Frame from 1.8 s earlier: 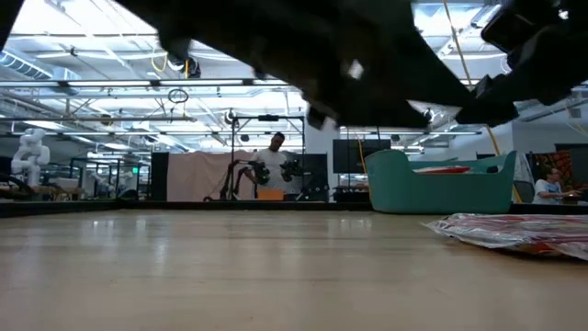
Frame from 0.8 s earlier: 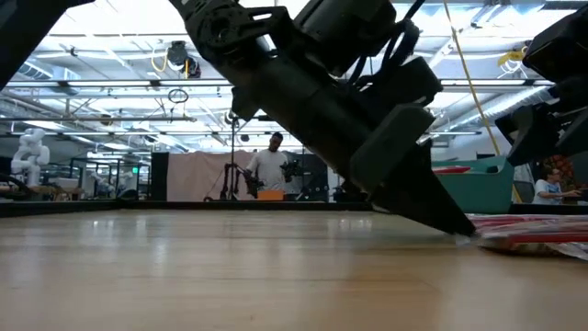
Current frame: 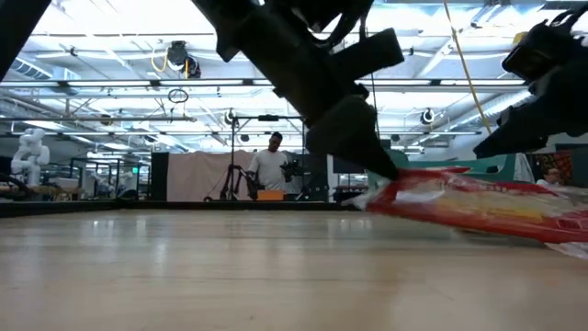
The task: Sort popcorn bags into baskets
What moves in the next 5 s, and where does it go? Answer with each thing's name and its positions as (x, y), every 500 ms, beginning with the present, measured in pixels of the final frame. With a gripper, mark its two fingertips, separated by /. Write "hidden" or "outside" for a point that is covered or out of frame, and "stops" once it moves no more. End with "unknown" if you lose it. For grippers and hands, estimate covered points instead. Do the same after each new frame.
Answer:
red popcorn bag: (487, 207) (443, 190) (421, 176) (399, 161) (392, 139) (406, 106) (417, 84) (413, 108) (416, 134) (420, 153) (428, 160)
robot's left gripper: (394, 175)/(394, 175) (368, 142)/(368, 142) (367, 122)/(367, 122) (354, 112)/(355, 114) (288, 111)/(292, 114) (291, 119)/(295, 121) (326, 134)/(332, 134) (332, 128)/(338, 127) (335, 122)/(340, 121) (341, 116)/(346, 115) (341, 117)/(346, 116)
robot's right gripper: (495, 139)/(479, 151) (491, 141)/(480, 161) (488, 163)/(473, 183) (450, 157)/(449, 159) (448, 139)/(447, 139) (457, 96)/(456, 97) (447, 62)/(446, 62) (435, 92)/(435, 92) (437, 115)/(437, 115) (438, 134)/(440, 137) (431, 127)/(435, 132)

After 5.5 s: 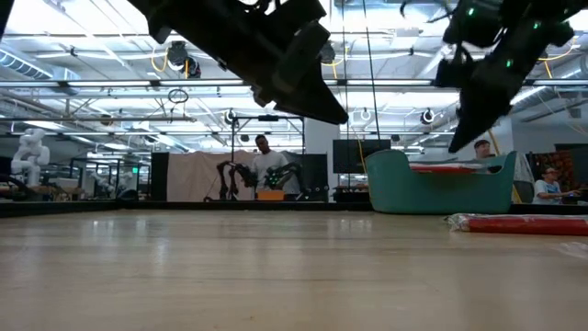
red popcorn bag: (527, 224) (527, 224) (527, 224) (527, 224) (527, 224) (527, 224) (527, 224) (529, 223) (531, 222) (520, 206) (510, 189)
robot's left gripper: (340, 120)/(346, 119) (340, 123)/(345, 122) (340, 122)/(345, 122) (341, 120)/(346, 119) (358, 103)/(364, 100) (416, 124)/(440, 121) (432, 213)/(459, 220) (445, 223)/(479, 225) (463, 227)/(468, 228) (457, 175)/(457, 175) (438, 159)/(438, 159)
robot's right gripper: (452, 145)/(451, 148) (451, 179)/(452, 178) (444, 165)/(444, 165) (443, 158)/(443, 158) (454, 135)/(454, 135) (453, 155)/(453, 155) (457, 159)/(457, 159) (454, 157)/(454, 157) (450, 151)/(450, 151) (459, 137)/(459, 137) (503, 158)/(490, 161)

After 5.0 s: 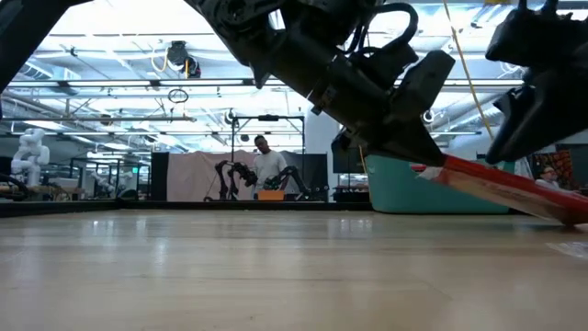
red popcorn bag: (510, 189) (487, 182) (464, 175) (459, 160) (462, 151) (437, 151) (392, 141) (336, 108) (322, 64) (336, 47) (347, 48)
robot's left gripper: (438, 159)/(438, 159) (441, 140)/(441, 140) (444, 123)/(444, 123) (455, 105)/(466, 100) (415, 86)/(445, 87) (413, 119)/(424, 120) (383, 137)/(385, 137) (315, 90)/(316, 89) (295, 56)/(296, 53) (313, 36)/(313, 33) (311, 47)/(313, 40)
robot's right gripper: (503, 158)/(490, 161) (504, 185)/(490, 177) (482, 171)/(478, 168) (481, 144)/(481, 144) (501, 130)/(501, 131) (465, 123)/(465, 123) (450, 118)/(440, 122) (433, 123)/(423, 124) (399, 89)/(395, 98) (373, 71)/(367, 81) (374, 64)/(373, 65)

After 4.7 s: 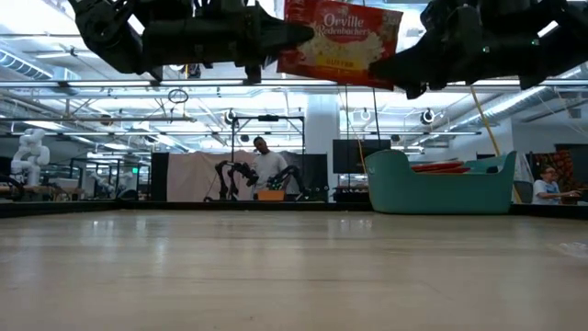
red popcorn bag: (339, 42) (352, 52) (388, 83) (404, 116) (411, 142) (419, 152) (425, 161) stops
robot's left gripper: (313, 35)/(313, 33) (306, 63)/(312, 51) (300, 84)/(312, 68) (303, 79)/(312, 64) (302, 87)/(310, 74) (302, 86)/(310, 73) (302, 86)/(311, 72) (303, 84)/(311, 71) (330, 36)/(337, 11) (426, 49)/(456, 5) (513, 99)/outside
robot's right gripper: (370, 68)/(368, 73) (382, 66)/(382, 67) (411, 80)/(412, 80) (425, 109)/(425, 109) (431, 137)/(432, 138) (433, 141)/(440, 146) (428, 140)/(440, 142) (411, 106)/(418, 115) (415, 78)/(412, 95) (456, 68)/(437, 91) outside/(540, 116)

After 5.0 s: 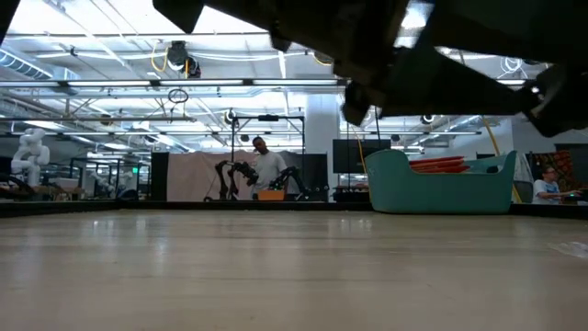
red popcorn bag: (584, 250) (584, 250) (584, 250) (586, 256) (556, 204) (498, 153) (458, 143) (436, 120) (413, 97) (406, 142) (403, 177)
robot's left gripper: (513, 99)/outside (510, 174)/outside (563, 224)/outside outside (488, 152)/(489, 152) (425, 84)/(425, 84) (414, 68)/(414, 68) (418, 57)/(418, 57) (406, 21)/(406, 21) (340, 59)/(345, 57) (313, 106)/(319, 105)
robot's right gripper: outside/(540, 116) outside outside outside/(586, 126) (575, 70)/(523, 99) (535, 84)/(503, 113) (518, 139)/(494, 167) (512, 139)/(486, 164) (466, 128)/(465, 129) (452, 129)/(452, 129) (458, 161)/(458, 161)

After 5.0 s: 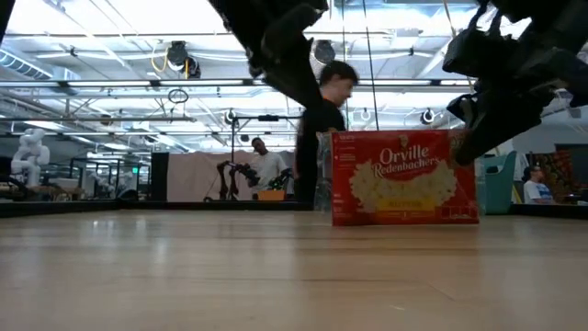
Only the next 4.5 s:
red popcorn bag: (403, 177) (397, 179) (381, 171) (381, 177) (388, 157) (397, 131) (406, 105) (412, 112) (416, 128) (420, 141)
robot's left gripper: (313, 106)/(319, 105) (324, 147)/(334, 142) (334, 147)/(338, 145) (332, 153)/(332, 153) (331, 153)/(332, 153) (325, 124)/(333, 117) (318, 113)/(324, 108) (322, 109)/(327, 103) (326, 102)/(330, 95) (329, 94)/(333, 87)
robot's right gripper: (458, 161)/(458, 161) (449, 165)/(449, 165) (433, 156)/(433, 156) (424, 147)/(417, 150) (418, 157)/(416, 158) (426, 139)/(426, 139) (427, 78)/(427, 78) (430, 102)/(430, 102) (439, 111)/(440, 112) (434, 126)/(435, 127)

